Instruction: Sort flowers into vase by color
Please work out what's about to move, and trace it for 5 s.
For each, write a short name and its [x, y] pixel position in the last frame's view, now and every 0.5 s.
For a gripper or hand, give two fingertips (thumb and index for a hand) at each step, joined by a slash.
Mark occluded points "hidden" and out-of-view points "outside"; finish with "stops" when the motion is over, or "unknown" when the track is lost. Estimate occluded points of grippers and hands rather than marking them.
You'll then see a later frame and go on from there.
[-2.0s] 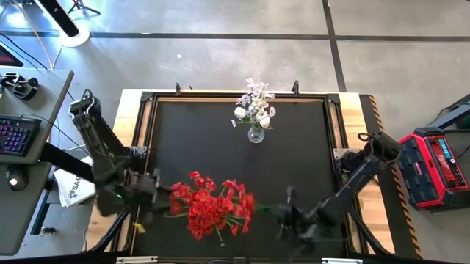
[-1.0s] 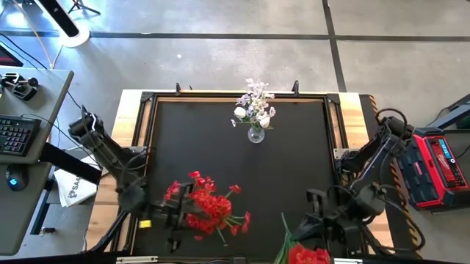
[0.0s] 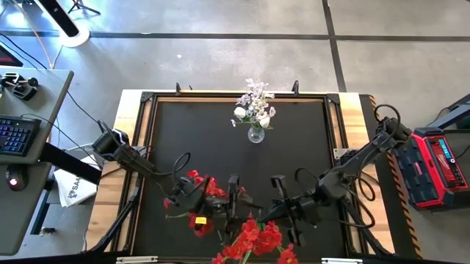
red flower bunch: [254, 241] [244, 241] [237, 242] [207, 228] [170, 210] [174, 213] [188, 221] [195, 225] [192, 223] [184, 219] [176, 214]
left gripper: [262, 208]/[257, 230] [260, 214]/[256, 223] [254, 216]/[253, 220] [217, 217]/[216, 221] [172, 218]/[172, 221] [176, 216]/[176, 219] [192, 213]/[192, 217] [201, 210]/[201, 214] stops
right gripper: [257, 219]/[258, 222] [252, 218]/[254, 221] [256, 206]/[257, 219] [262, 207]/[263, 222] [268, 211]/[268, 226] stops

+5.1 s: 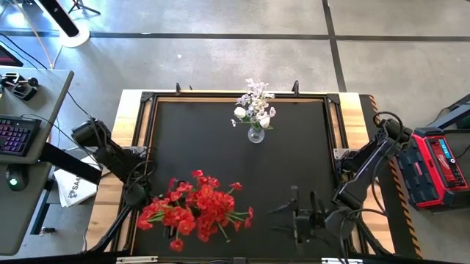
red flower bunch: [174, 213] [185, 204] [187, 203] [189, 203] [194, 201] [195, 203] stops
left gripper: [203, 208]/[203, 211] [205, 207]/[205, 210] [200, 208]/[199, 212] [198, 209]/[197, 212] [200, 208]/[198, 213] [200, 205]/[195, 217] [194, 195]/[184, 217] [183, 189]/[175, 213] [180, 194]/[174, 216] [178, 198]/[175, 220] [197, 200]/[191, 223]

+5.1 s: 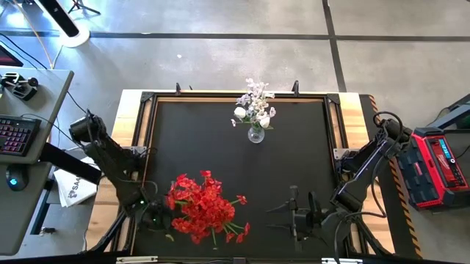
red flower bunch: [192, 203] [195, 204] [198, 203] [202, 197] [196, 143] [167, 102] [167, 100] [164, 101] [162, 102] stops
blue vase with red flowers: [209, 208] [210, 208] [212, 207] [215, 200] [213, 150] [181, 107] [180, 106] [177, 106] stops
left gripper: [201, 201]/[195, 224] [211, 203]/[204, 222] [218, 205]/[211, 219] [220, 200]/[214, 211] [220, 154]/[216, 165] [190, 117]/[194, 127] [185, 117]/[191, 126] [183, 115]/[190, 127] [184, 123]/[192, 137] [188, 147]/[196, 160] [192, 171]/[200, 182]
right gripper: [265, 211]/[266, 226] [265, 210]/[266, 224] [265, 208]/[267, 223] [269, 208]/[270, 224] [283, 218]/[283, 235] [271, 217]/[269, 232] [270, 217]/[269, 232] [269, 217]/[268, 232] [267, 207]/[267, 221] [263, 182]/[263, 193] [259, 156]/[259, 166]

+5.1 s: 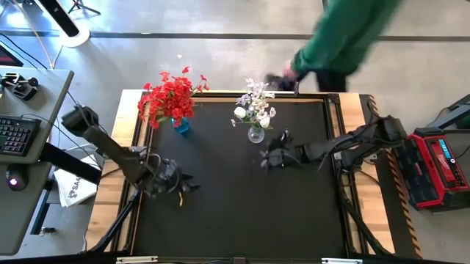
clear vase with white flowers: [255, 113] [255, 113] [254, 112] [256, 111] [283, 106] [308, 103] [305, 105] stops
left gripper: [193, 176]/[201, 186] [202, 183]/[207, 194] [205, 186]/[210, 197] [205, 186]/[210, 197] [205, 184]/[210, 195] [205, 183]/[210, 194] [205, 183]/[211, 194] [205, 183]/[211, 194] [206, 181]/[212, 194] [212, 174]/[215, 189] [208, 154]/[208, 170]
right gripper: [258, 151]/[258, 161] [253, 132]/[251, 144] [250, 126]/[248, 135] [255, 124]/[254, 132] [280, 118]/[277, 126] [302, 115]/[295, 121] [301, 117]/[293, 126] [301, 135]/[293, 149] [301, 153]/[297, 168] [299, 166]/[302, 176] [298, 166]/[300, 175]
human hand: [284, 73]/[288, 79] [225, 51]/[231, 55] [146, 26]/[151, 30] outside outside outside outside outside outside outside outside

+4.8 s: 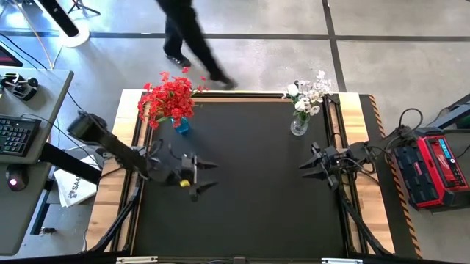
left gripper: [218, 165]/[218, 183] [194, 138]/[192, 151] [193, 134]/[192, 151] [189, 141]/[187, 158] [186, 141]/[185, 158] [187, 143]/[185, 158] [187, 144]/[185, 158] [187, 142]/[185, 156] [186, 138]/[186, 153] stops
right gripper: [298, 168]/[301, 177] [297, 163]/[300, 172] [298, 161]/[299, 170] [300, 149]/[300, 159] [302, 139]/[302, 149] [298, 140]/[298, 149] [295, 144]/[295, 153] [294, 146]/[294, 155] [293, 147]/[293, 155] [293, 147]/[293, 154] [295, 150]/[296, 156]
human hand: outside outside outside outside [458, 35]/[454, 44] [458, 43]/[453, 49] [469, 44]/[466, 49] [465, 49]/[460, 54] [457, 55]/[450, 60] [428, 50]/[422, 54] outside

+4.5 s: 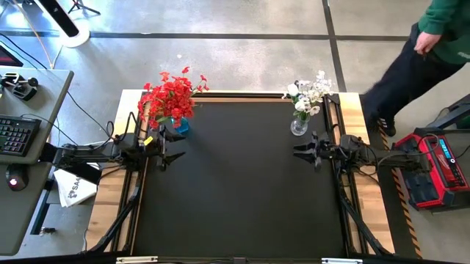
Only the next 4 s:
left gripper: [186, 137]/[186, 152] [186, 141]/[186, 151] [186, 144]/[186, 150] stops
right gripper: [293, 147]/[293, 154] [295, 150]/[296, 156] [298, 153]/[298, 158] [298, 156]/[299, 159] stops

